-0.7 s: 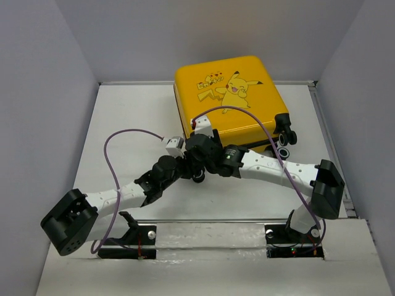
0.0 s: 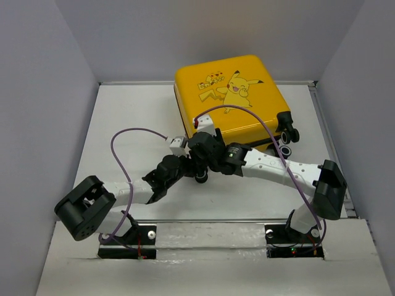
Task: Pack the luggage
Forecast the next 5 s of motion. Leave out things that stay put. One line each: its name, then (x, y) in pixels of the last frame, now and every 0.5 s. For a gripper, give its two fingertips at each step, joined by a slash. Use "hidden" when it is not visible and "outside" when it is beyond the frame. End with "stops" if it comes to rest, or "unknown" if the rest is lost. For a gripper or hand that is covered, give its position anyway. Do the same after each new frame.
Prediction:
yellow Pikachu suitcase: (231, 107) (232, 106) (233, 106) (233, 106) (233, 106) (233, 106) (231, 109) (228, 113) (224, 117) stops
robot's left gripper: (199, 161)/(209, 162) (203, 162)/(211, 163) (205, 160)/(212, 161) (208, 160)/(214, 160) (211, 158)/(213, 158) (212, 157)/(212, 157) (198, 157)/(198, 157) (186, 151)/(186, 151) (151, 135)/(167, 129) (131, 128)/(149, 128) (116, 127)/(136, 130)
robot's right gripper: (200, 151)/(214, 146) (199, 152)/(213, 146) (200, 151)/(213, 146) (200, 152)/(214, 147) (200, 152)/(213, 147) (200, 152)/(212, 147) (203, 156)/(214, 151) (207, 162)/(218, 158) (203, 168)/(213, 162) (179, 174)/(198, 158) (253, 140)/(274, 130)

